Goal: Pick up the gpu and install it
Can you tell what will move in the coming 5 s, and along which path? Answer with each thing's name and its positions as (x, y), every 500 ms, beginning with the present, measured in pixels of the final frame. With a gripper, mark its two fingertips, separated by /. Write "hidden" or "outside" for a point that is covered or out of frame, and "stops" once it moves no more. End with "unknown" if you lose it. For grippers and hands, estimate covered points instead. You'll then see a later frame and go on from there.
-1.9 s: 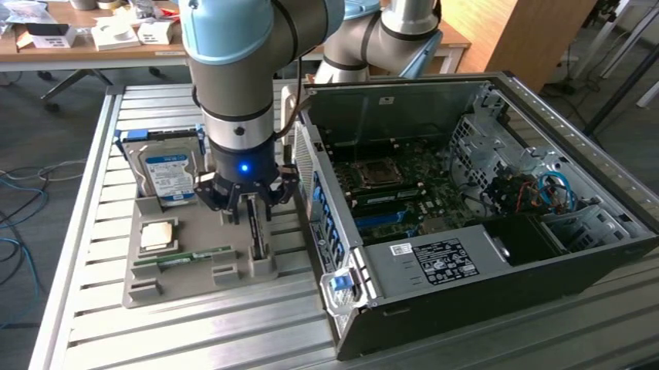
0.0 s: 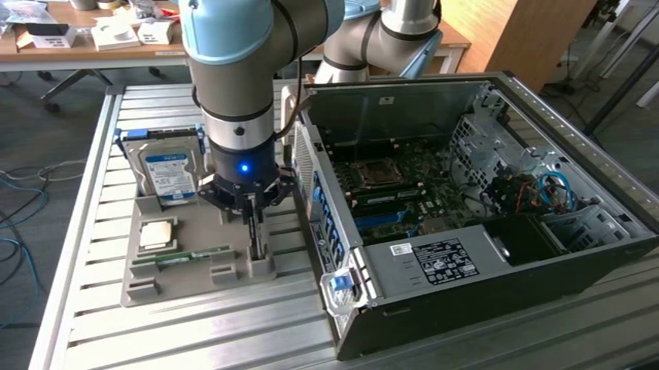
graphics card: (253, 220) (253, 220) (253, 220) (253, 220) (253, 220) (253, 220) (253, 216) (252, 211) (252, 206) (252, 201) (251, 195)
gripper: (258, 220)/(246, 221) (258, 220)/(247, 221) (258, 220)/(247, 221) (258, 220)/(247, 221) (258, 220)/(246, 221) (258, 220)/(246, 221) (257, 218)/(246, 219) (257, 213)/(246, 215) (257, 209)/(245, 211) (257, 198)/(245, 200) (256, 191)/(244, 192)

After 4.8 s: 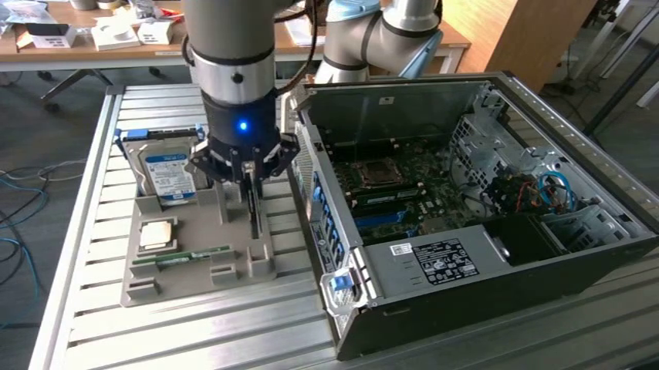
graphics card: (251, 198) (251, 190) (250, 182) (250, 174) (249, 165) (249, 154) (248, 143) (247, 131) (247, 120) (246, 112) (246, 108)
gripper: (257, 194)/(245, 195) (256, 186)/(244, 187) (256, 178)/(243, 179) (255, 169)/(242, 171) (255, 159)/(241, 160) (254, 148)/(240, 150) (253, 137)/(239, 138) (253, 127)/(238, 128) (252, 117)/(237, 118) (252, 111)/(237, 112) (252, 107)/(236, 108)

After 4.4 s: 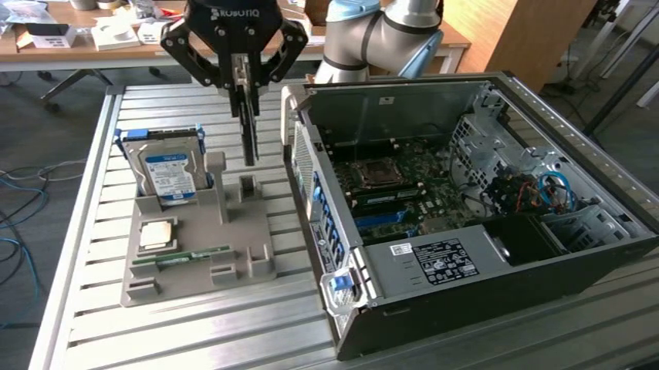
graphics card: (246, 113) (246, 109) (249, 107) (257, 106) (264, 106) (272, 105) (281, 105) (297, 104) (313, 103) (328, 102) (342, 100)
gripper: (252, 111)/(237, 112) (252, 109)/(237, 109) (251, 105)/(236, 106) (252, 105)/(236, 106) (257, 104)/(242, 105) (271, 103)/(256, 104) (285, 103)/(270, 103) (299, 101)/(285, 102) (314, 100)/(300, 101) (330, 99)/(316, 100) (345, 98)/(331, 99)

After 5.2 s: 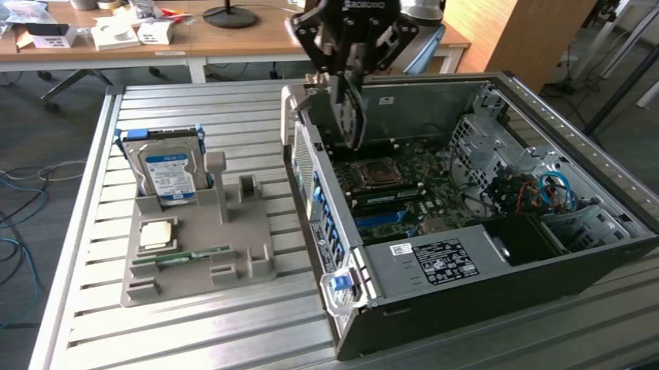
graphics card: (348, 100) (365, 98) (382, 97) (398, 96) (414, 94) (428, 93) (440, 91) (451, 90) (455, 90) (459, 90) (463, 89)
gripper: (351, 98)/(337, 99) (366, 97)/(353, 97) (383, 95)/(370, 96) (399, 94)/(387, 95) (415, 93)/(404, 94) (430, 92)/(418, 93) (443, 91)/(432, 92) (456, 90)/(445, 91) (463, 90)/(452, 90) (464, 90)/(453, 90) (471, 89)/(461, 90)

